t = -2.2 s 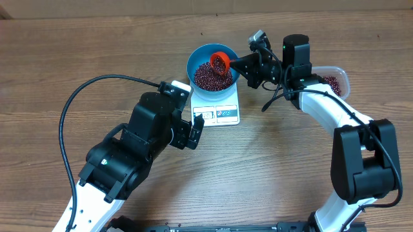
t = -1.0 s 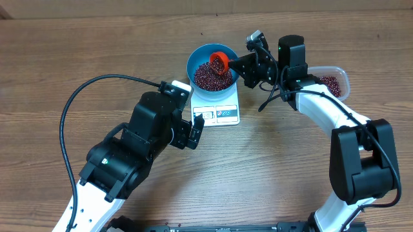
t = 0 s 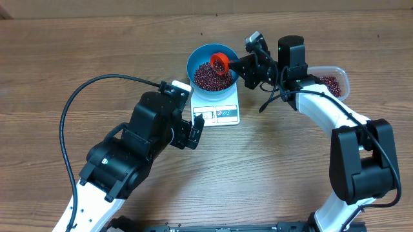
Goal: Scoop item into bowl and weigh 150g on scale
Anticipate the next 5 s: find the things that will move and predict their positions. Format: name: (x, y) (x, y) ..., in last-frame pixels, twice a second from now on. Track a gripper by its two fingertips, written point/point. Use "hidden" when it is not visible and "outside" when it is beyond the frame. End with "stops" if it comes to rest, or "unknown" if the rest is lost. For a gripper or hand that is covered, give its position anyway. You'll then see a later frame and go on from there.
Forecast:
red scoop with blue handle: (223, 63) (230, 61) (237, 59) (301, 57) (336, 75) (338, 82) (327, 70) (306, 58) (252, 51) (231, 63) (229, 72)
robot's right gripper: (232, 64)/(232, 64) (230, 57)/(230, 57) (252, 56)/(252, 56) (313, 59)/(313, 59) (346, 77)/(346, 77) (339, 82)/(339, 82) (348, 77)/(348, 77) (306, 53)/(306, 53) (252, 54)/(252, 54) (235, 65)/(235, 65) (233, 72)/(233, 72)

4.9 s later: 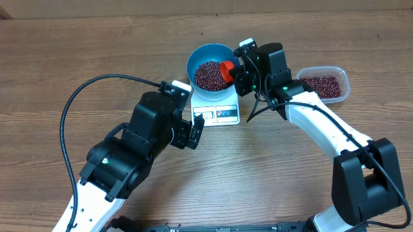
red scoop with blue handle: (231, 72) (223, 70) (215, 68) (213, 64) (221, 64) (227, 67) (224, 73) (215, 73) (214, 67) (219, 66) (224, 66)
robot's right gripper: (234, 72)/(234, 72) (225, 79)/(225, 79) (219, 66)/(219, 66) (220, 65)/(220, 65) (228, 63)/(228, 63) (233, 66)/(233, 66) (232, 71)/(232, 70) (221, 74)/(221, 74) (219, 65)/(219, 65) (224, 63)/(224, 63) (230, 65)/(230, 65)

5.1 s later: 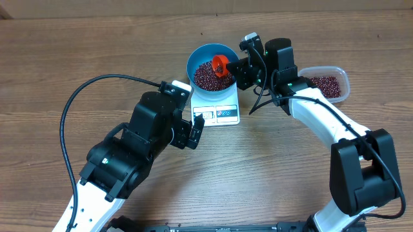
red scoop with blue handle: (225, 66) (230, 61) (268, 59) (309, 66) (339, 72) hidden hidden hidden hidden (310, 90) (308, 90)
robot's right gripper: (230, 66)/(230, 66) (235, 62)/(235, 62) (276, 57)/(276, 57) (324, 65)/(324, 65) (343, 75)/(343, 75) (338, 75)/(338, 75) (316, 88)/(316, 88) (298, 90)/(327, 99) (301, 90)/(331, 99) (315, 84)/(348, 93) (304, 88)/(336, 94)

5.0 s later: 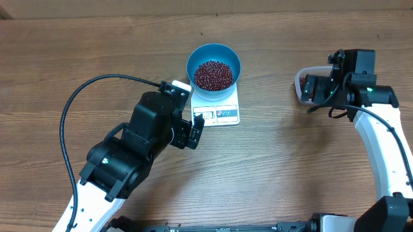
robot's right gripper: (304, 88)/(336, 94) (309, 92)/(343, 98) (319, 94)/(353, 102) (314, 92)/(347, 100) (303, 96)/(334, 98) (306, 97)/(338, 99) stops

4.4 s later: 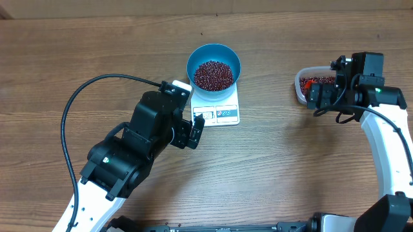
robot's left gripper: (165, 103)/(200, 118) (165, 103)/(200, 118) (165, 103)/(200, 118) (165, 103)/(200, 118) (165, 104)/(200, 118) (144, 112)/(182, 126) (128, 124)/(166, 132) (116, 128)/(153, 135) (109, 126)/(146, 129) (114, 136)/(147, 136) (113, 136)/(147, 136)

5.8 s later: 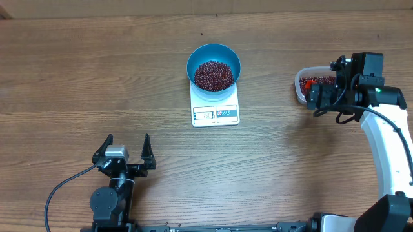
robot's right gripper: (308, 97)/(340, 101) (308, 97)/(340, 101) (308, 97)/(340, 100) (319, 57)/(357, 58) (313, 75)/(349, 75) (304, 117)/(335, 118) (301, 125)/(331, 127) (301, 128)/(331, 131) stops

